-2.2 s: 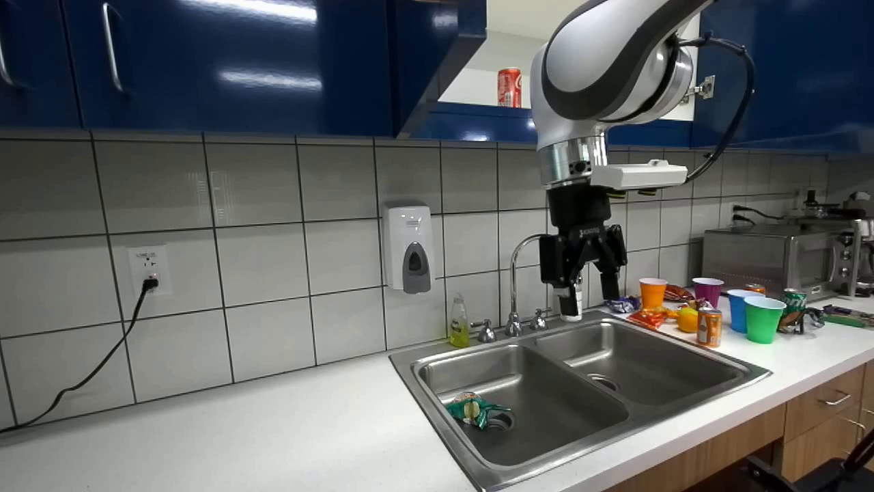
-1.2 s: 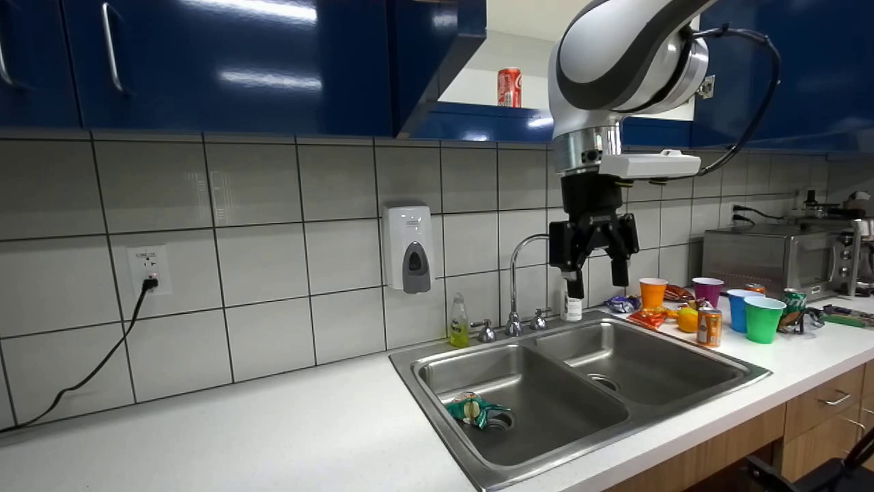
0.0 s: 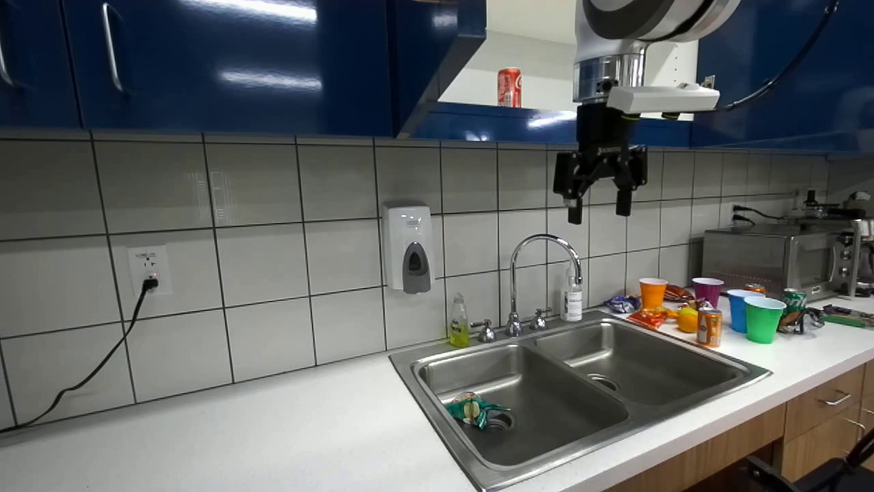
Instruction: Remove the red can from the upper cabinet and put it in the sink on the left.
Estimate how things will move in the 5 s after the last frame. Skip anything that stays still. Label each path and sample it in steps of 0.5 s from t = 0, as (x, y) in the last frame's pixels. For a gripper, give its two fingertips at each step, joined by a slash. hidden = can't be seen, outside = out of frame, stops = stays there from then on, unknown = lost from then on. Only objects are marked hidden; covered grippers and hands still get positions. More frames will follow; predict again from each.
gripper: (620, 215)/(577, 223) (618, 179)/(575, 187) (620, 144)/(577, 152) (622, 114)/(579, 120) (617, 89)/(574, 94) (602, 80)/(561, 85) (583, 84)/(544, 90) (568, 85)/(531, 90) (559, 85)/(523, 90) (547, 84)/(513, 89) (539, 84)/(505, 88)

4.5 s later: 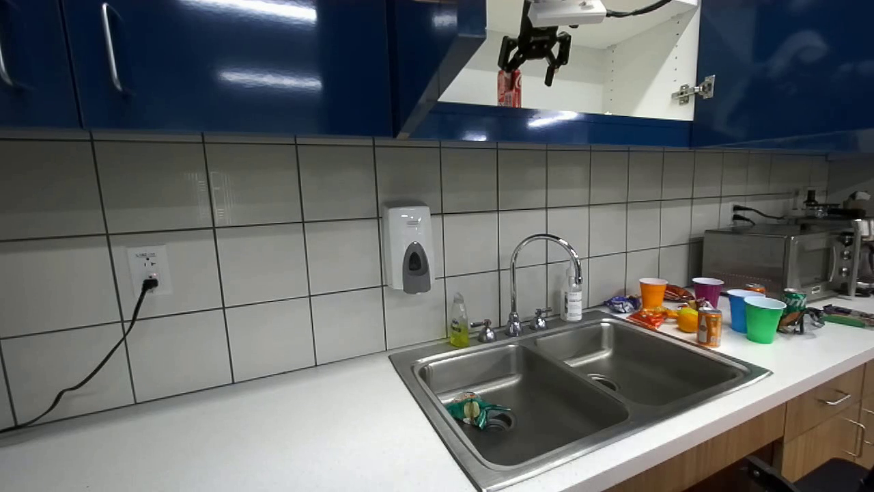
gripper: (547, 84)/(512, 89) (539, 84)/(505, 88) (534, 88)/(501, 92) (531, 92)/(498, 96) (529, 93)/(496, 97) (528, 93)/(496, 97) (522, 98)/(500, 101) (521, 98)/(499, 101) (520, 97)/(498, 100) (521, 92)/(499, 94) (521, 89)/(498, 92)

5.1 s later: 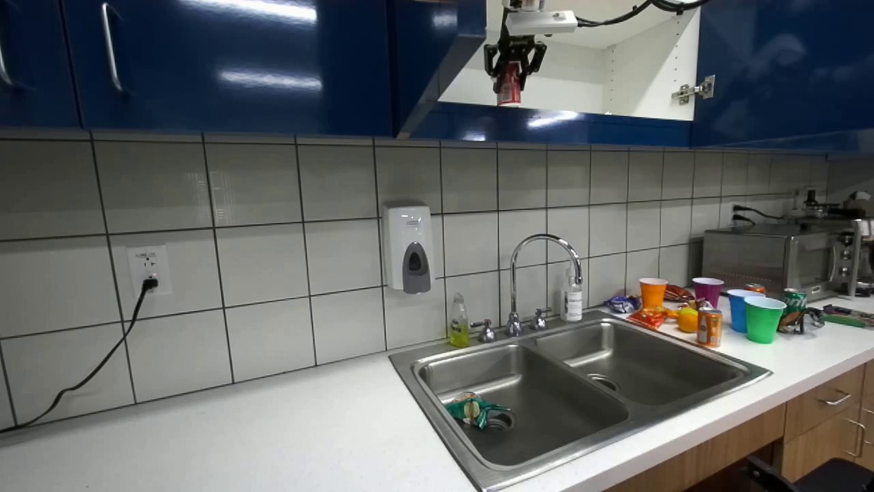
red soda can: (508, 83) (508, 82) (515, 79) (524, 73) (533, 67) (544, 74) (556, 82) (566, 92) (569, 116) (572, 140) (574, 162)
gripper: (520, 89)/(498, 92) (520, 87)/(498, 90) (527, 84)/(505, 87) (537, 72)/(514, 76) (546, 71)/(522, 75) (554, 73)/(529, 77) (567, 80)/(541, 85) (580, 95)/(553, 101) (584, 118)/(557, 124) (584, 146)/(558, 152) (586, 165)/(561, 171)

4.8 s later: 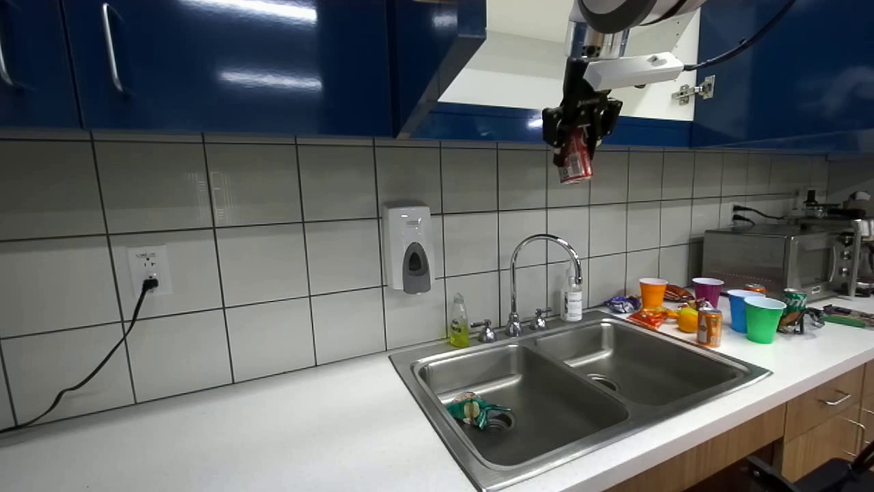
red soda can: (574, 154) (575, 174) (574, 204) (572, 230) (569, 254) (568, 285) (561, 309) (552, 328) (544, 347) (535, 366) (533, 379)
gripper: (586, 158)/(560, 164) (587, 175)/(561, 182) (585, 204)/(560, 211) (583, 231)/(558, 237) (580, 253)/(556, 260) (577, 283)/(554, 290) (570, 308)/(549, 315) (564, 329)/(544, 337) (552, 350)/(534, 359) (542, 361)/(524, 369) (540, 373)/(521, 381)

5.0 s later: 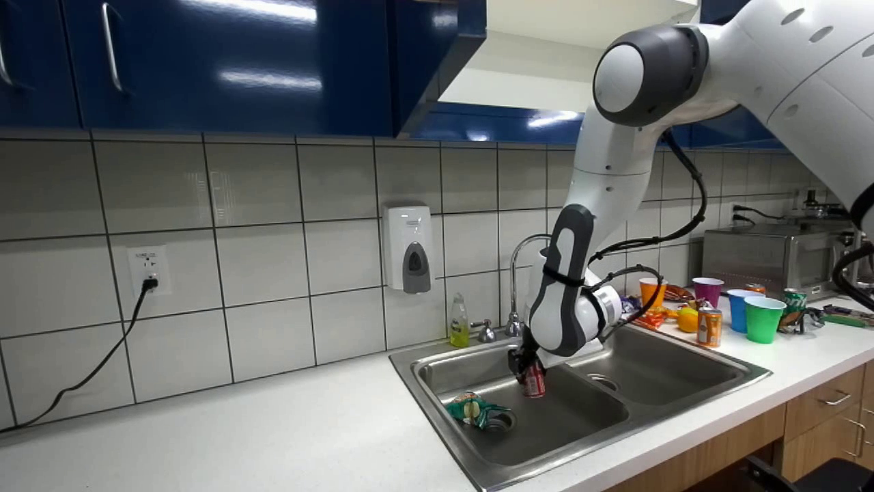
red soda can: (533, 379) (533, 393) (534, 402) (537, 409) (535, 407) (530, 404) (531, 412) (531, 414) stops
gripper: (540, 373)/(521, 381) (541, 387)/(521, 395) (544, 397)/(524, 406) (547, 403)/(527, 412) (545, 399)/(525, 408) (540, 396)/(520, 405) (542, 406)/(522, 415) (542, 412)/(522, 421) (540, 410)/(520, 420) (540, 413)/(520, 423) (541, 417)/(521, 427)

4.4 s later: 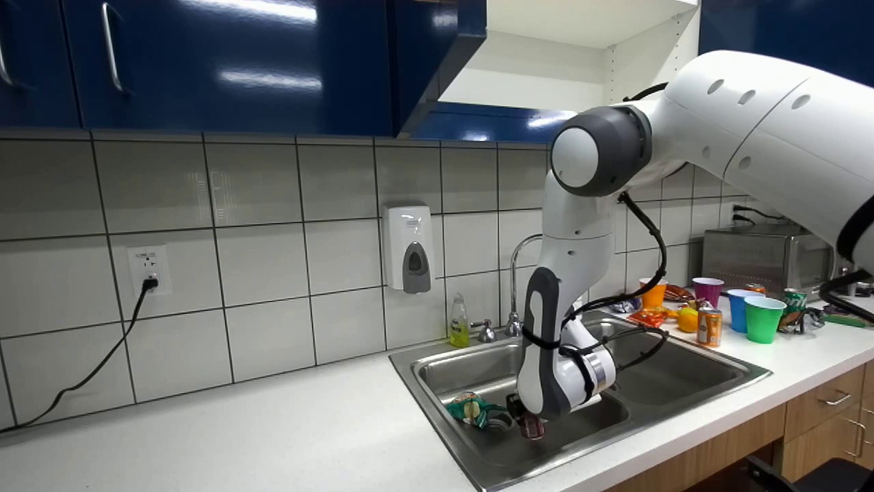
gripper: (539, 412)/(520, 422) (541, 416)/(521, 426) (544, 418)/(521, 430) (548, 418)/(519, 433) (554, 412)/(525, 428) (561, 399)/(531, 415) (568, 385)/(537, 401) (577, 375)/(545, 392) (581, 365)/(549, 382) (585, 350)/(554, 368) (586, 345)/(556, 363)

